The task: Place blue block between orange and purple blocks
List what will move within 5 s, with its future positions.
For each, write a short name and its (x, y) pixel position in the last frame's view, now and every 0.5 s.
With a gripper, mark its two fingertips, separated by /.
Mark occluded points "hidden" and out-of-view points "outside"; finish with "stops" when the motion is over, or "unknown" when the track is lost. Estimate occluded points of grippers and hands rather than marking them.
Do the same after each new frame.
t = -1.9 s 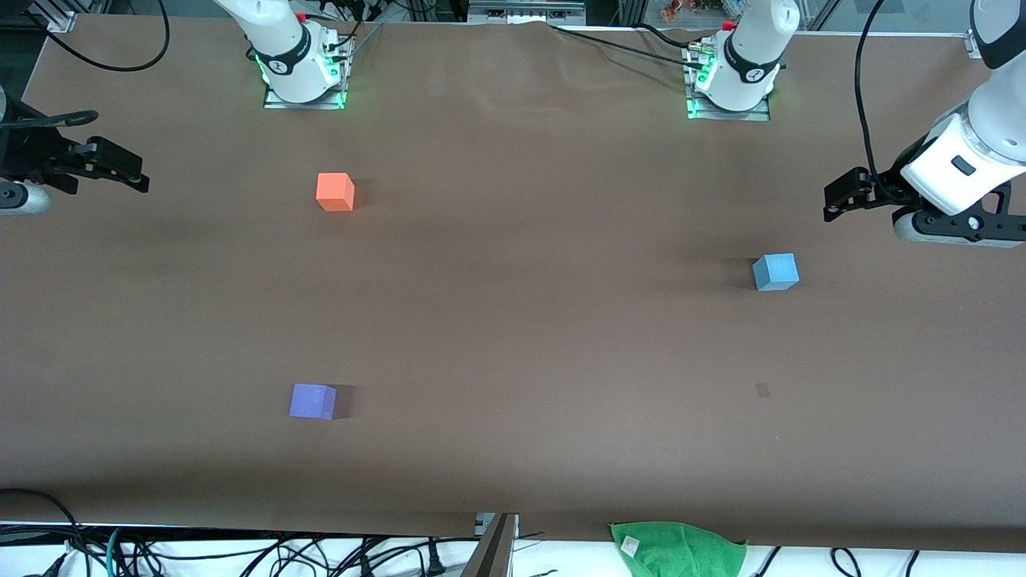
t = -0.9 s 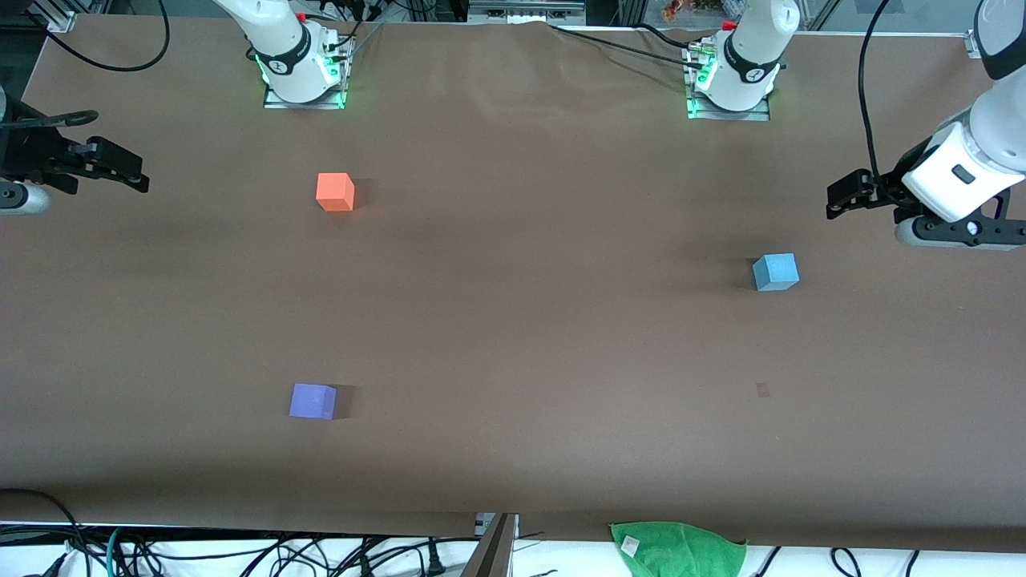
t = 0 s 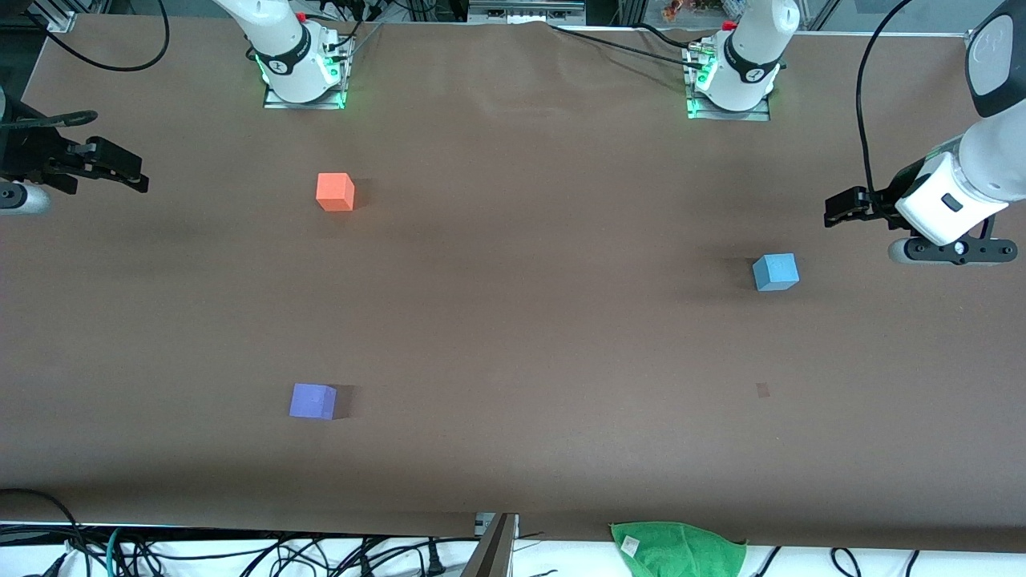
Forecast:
light blue block: (776, 272) (776, 272) (776, 272) (776, 272) (776, 272) (776, 272) (776, 272) (777, 274) (678, 268) (561, 262) hidden
robot's left gripper: (828, 221)/(887, 223) (833, 236)/(891, 237) (790, 265)/(836, 263) (767, 284)/(808, 280) (761, 282)/(801, 279) (758, 269)/(797, 265) (757, 274)/(791, 270) (763, 275)/(788, 273) (711, 271)/(741, 270) (548, 265)/(576, 258) (458, 262)/(484, 257)

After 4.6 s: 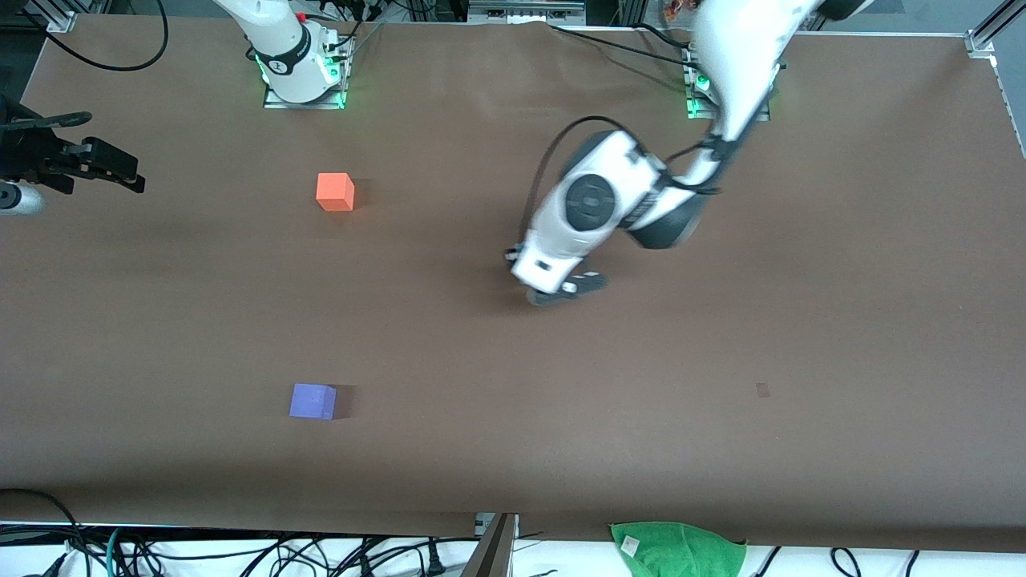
light blue block: (531, 261) hidden hidden hidden hidden (473, 269) (473, 269) (473, 269) hidden hidden hidden
robot's left gripper: (518, 262)/(546, 255) (458, 264)/(483, 259) (457, 269)/(488, 264) (455, 275)/(498, 267) (524, 279)/(575, 268) (651, 226)/(713, 220) (761, 172)/(829, 169) (819, 196)/(881, 198) (830, 196)/(892, 197) (858, 201)/(921, 201) (857, 200)/(920, 200)
robot's right gripper: (74, 187)/(139, 187) (73, 189)/(138, 188) (83, 197)/(147, 196) (112, 220)/(171, 220) (196, 264)/(252, 258) (319, 284)/(370, 278) (407, 278)/(454, 273) (438, 278)/(481, 274) (455, 276)/(497, 274) (449, 274)/(490, 271) (448, 272)/(486, 269)

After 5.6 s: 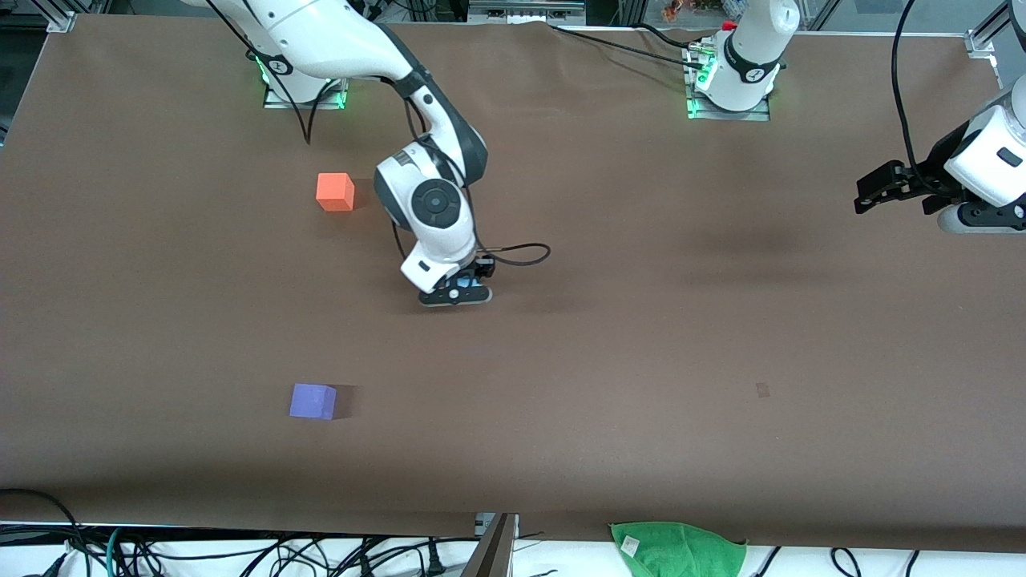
light blue block: (468, 274) (357, 298) (324, 299) stops
robot's right gripper: (445, 282)/(472, 281) (332, 303)/(361, 302) (307, 302)/(334, 302) (311, 296)/(337, 296) (302, 294)/(341, 294) (254, 295)/(303, 291) (182, 264)/(241, 258) (128, 223)/(191, 216) (71, 182)/(140, 178) (82, 170)/(151, 165) (81, 172)/(149, 167)

